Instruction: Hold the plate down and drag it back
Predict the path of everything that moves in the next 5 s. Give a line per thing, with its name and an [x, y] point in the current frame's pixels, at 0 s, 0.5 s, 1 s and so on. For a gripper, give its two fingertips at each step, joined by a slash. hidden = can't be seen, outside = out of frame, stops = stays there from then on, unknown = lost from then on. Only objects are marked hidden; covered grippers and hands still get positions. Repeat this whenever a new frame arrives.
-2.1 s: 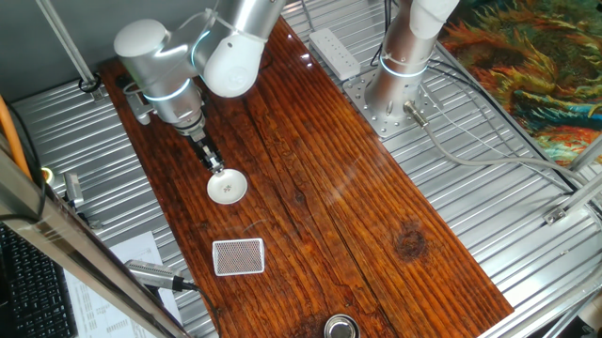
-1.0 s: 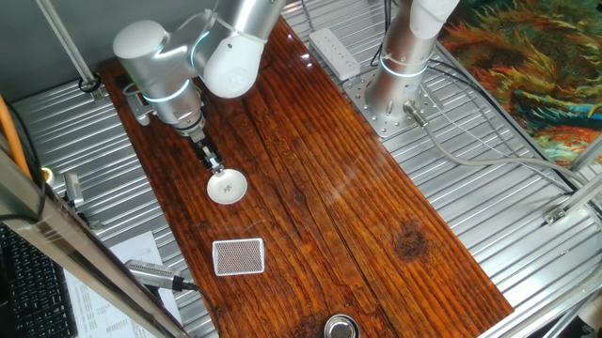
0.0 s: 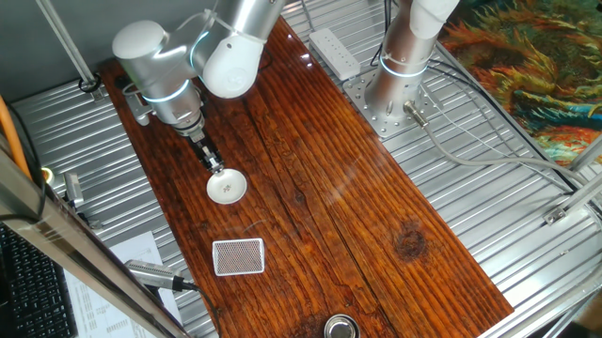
small white plate: [226, 186] [225, 185] [224, 184] [224, 182] [223, 179] [223, 177] [223, 177] [222, 174] stops
gripper: [219, 173]/[218, 172] [218, 172]/[217, 171] [217, 170]/[217, 169] [216, 168]/[216, 167] [216, 166]/[215, 165] [215, 164]/[215, 163] [215, 162]/[214, 162] stops

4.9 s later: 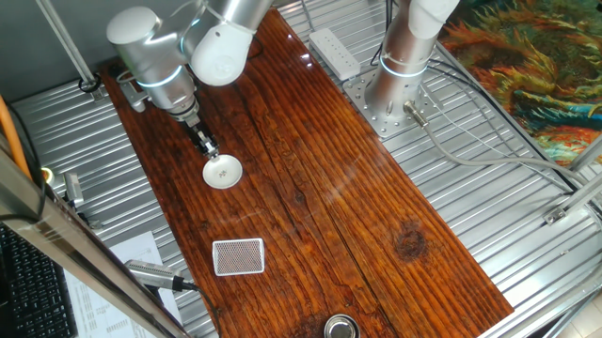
small white plate: [222, 172] [222, 170] [222, 168] [221, 167] [221, 165] [222, 163] [222, 161] [223, 159] stops
gripper: [214, 159]/[214, 158] [214, 158]/[213, 157] [213, 155]/[213, 155] [213, 154]/[212, 153] [213, 153]/[212, 152] [213, 151]/[212, 150] [214, 148]/[213, 148] [214, 147]/[214, 146] stops

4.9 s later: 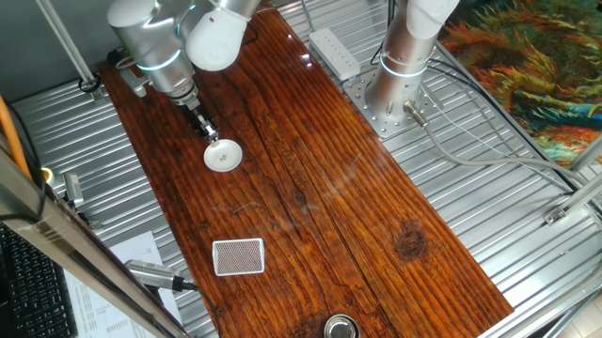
small white plate: [223, 156] [223, 153] [223, 151] [223, 149] [223, 149] [223, 149] [223, 149] [224, 146] [225, 142] [226, 139] [227, 137]
gripper: [214, 144]/[213, 143] [214, 141]/[213, 141] [214, 140]/[213, 139] [214, 138]/[213, 138] [214, 138]/[213, 138] [214, 138]/[214, 137] [215, 137]/[214, 136] [215, 135]/[215, 134] [217, 132]/[216, 131] [218, 128]/[217, 127] [218, 125]/[218, 125]

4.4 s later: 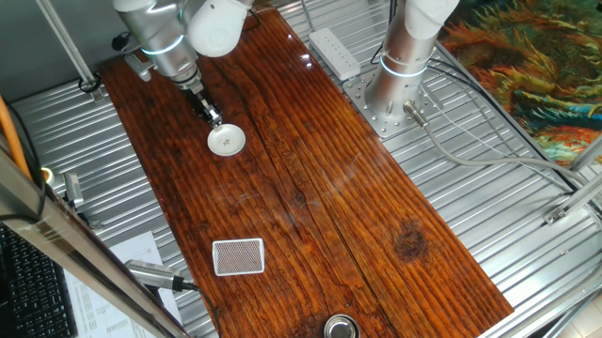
gripper: [217, 129]/[217, 128] [218, 126]/[217, 125] [219, 124]/[218, 123] [218, 124]/[218, 123] [219, 123]/[218, 123] [219, 123]/[218, 122] [218, 122]/[218, 122] [219, 122]/[217, 121] [220, 122]/[216, 119] [219, 120]/[214, 117] [209, 115]/[209, 115]

